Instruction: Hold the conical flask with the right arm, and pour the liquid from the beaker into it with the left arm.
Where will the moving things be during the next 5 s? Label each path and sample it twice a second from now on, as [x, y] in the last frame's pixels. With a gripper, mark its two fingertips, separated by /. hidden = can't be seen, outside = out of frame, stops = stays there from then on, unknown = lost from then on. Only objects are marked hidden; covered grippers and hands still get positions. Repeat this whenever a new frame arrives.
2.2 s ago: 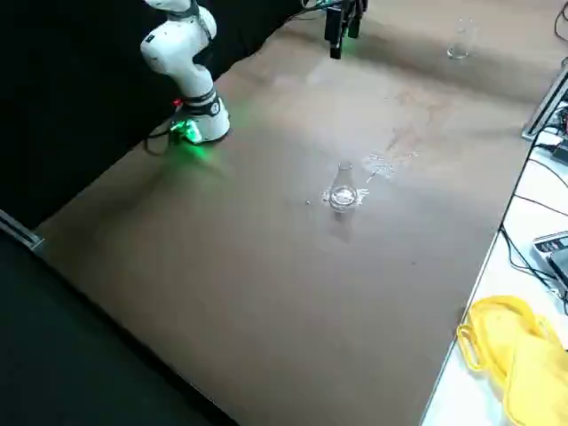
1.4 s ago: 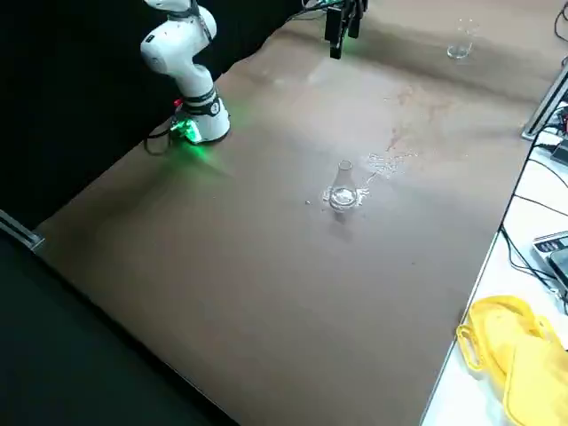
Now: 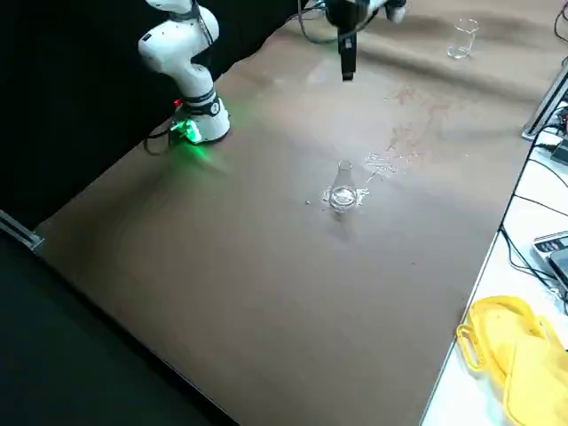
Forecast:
glass conical flask: [343, 189] [343, 189] [343, 189] [343, 189] [343, 189] [343, 189] [343, 189] [343, 189] [345, 187] [347, 185] [352, 180]
robot's left gripper: outside [485, 8]/[507, 11] [471, 32]/[492, 36] [460, 37]/[481, 42] [451, 37]/[470, 43] [448, 38]/[467, 45] [454, 38]/[475, 43] [460, 40]/[481, 44] [472, 37]/[495, 40] [470, 38]/[491, 42] [454, 40]/[475, 45]
robot's right gripper: [347, 79]/[345, 49] [351, 142]/[340, 109] [351, 158]/[330, 131] [338, 171]/[312, 151] [343, 174]/[316, 159] [347, 177]/[320, 164] [350, 173]/[324, 162] [353, 169]/[332, 161] [349, 169]/[337, 165] [354, 167]/[342, 162] [361, 163]/[350, 158]

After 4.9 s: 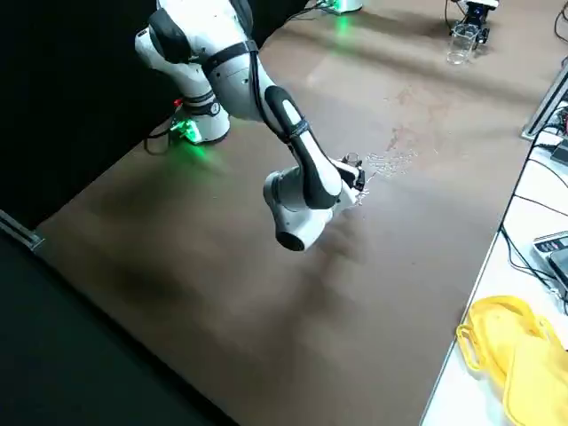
glass conical flask: [348, 183] [362, 172] [375, 159] [388, 142] [400, 125] [410, 108] [413, 100] [413, 96] [412, 93] stops
glass beaker: [461, 43] [461, 43] [462, 44] [462, 45] [462, 46] [462, 48] [475, 37] [474, 32] [462, 30] [450, 29] [438, 30]
robot's left gripper: [456, 42]/[477, 46] [452, 41]/[473, 46] [454, 41]/[475, 46] [452, 43]/[474, 47] [451, 46]/[474, 49] [452, 46]/[474, 50] [466, 38]/[489, 41] [471, 25]/[495, 30] [457, 24]/[479, 32] [438, 26]/[458, 37] [422, 25]/[441, 40]
robot's right gripper: [359, 164]/[348, 159] [370, 156]/[358, 152] [388, 139]/[377, 134] [400, 117]/[389, 113] [414, 105]/[404, 100] [425, 86]/[415, 81] [427, 76]/[419, 70] [427, 75]/[419, 69] [426, 72]/[418, 66] [424, 76]/[416, 71] [422, 80]/[414, 75]

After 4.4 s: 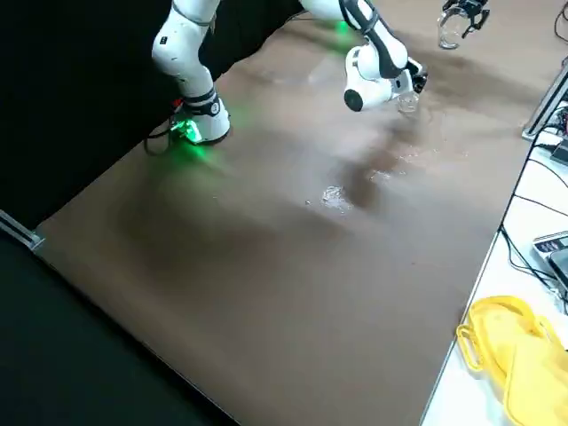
glass beaker: [453, 28] [441, 30] [429, 31] [420, 33] [418, 37] [417, 40] [417, 43] stops
robot's left gripper: [443, 25]/[463, 36] [425, 26]/[443, 39] [417, 26]/[435, 41] [410, 25]/[428, 42] [408, 29]/[426, 45] [406, 36]/[425, 52] [408, 41]/[426, 56] [407, 43]/[425, 58] [405, 43]/[422, 57] stops

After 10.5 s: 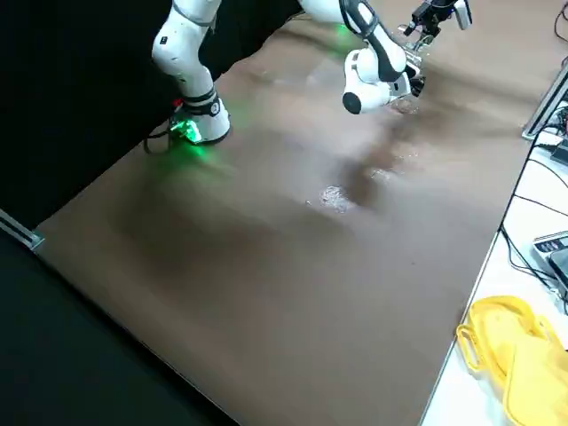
glass conical flask: [409, 92] [409, 92] [409, 92] [409, 92] [410, 100] [411, 113] [399, 134] [376, 159] [353, 185] [343, 195] [343, 194]
glass beaker: [413, 43] [414, 43] [420, 37] [435, 24] [450, 19] [466, 20] [472, 23] [470, 27] [468, 30] stops
robot's left gripper: [408, 35]/[414, 49] [408, 35]/[415, 48] [408, 34]/[418, 50] [424, 17]/[435, 38] outside/[464, 20] [466, 6]/[482, 21] [465, 16]/[484, 26] [463, 21]/[483, 28] [459, 27]/[479, 33] stops
robot's right gripper: [422, 80]/[414, 75] [422, 80]/[414, 75] [422, 80]/[414, 75] [422, 80]/[414, 75] [422, 80]/[414, 75] [428, 92]/[420, 86] [426, 117]/[417, 112] [392, 148]/[382, 143] [358, 175]/[348, 168] [354, 178]/[344, 171] [355, 186]/[334, 173]

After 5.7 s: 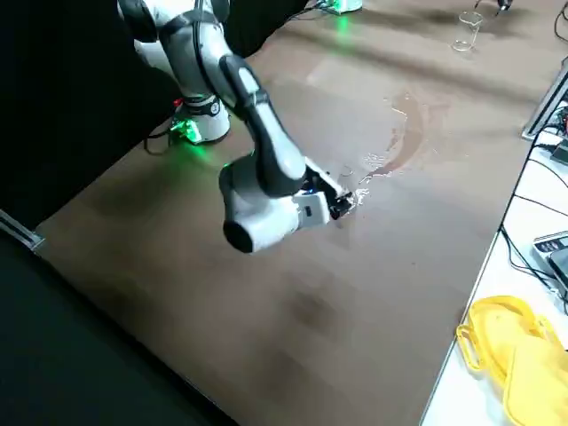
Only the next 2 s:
robot's left gripper: [478, 6]/[498, 13] outside outside outside outside
robot's right gripper: [350, 195]/[329, 177] [376, 151]/[358, 127] [389, 122]/[379, 95] [396, 103]/[392, 74] [382, 63]/[389, 37]

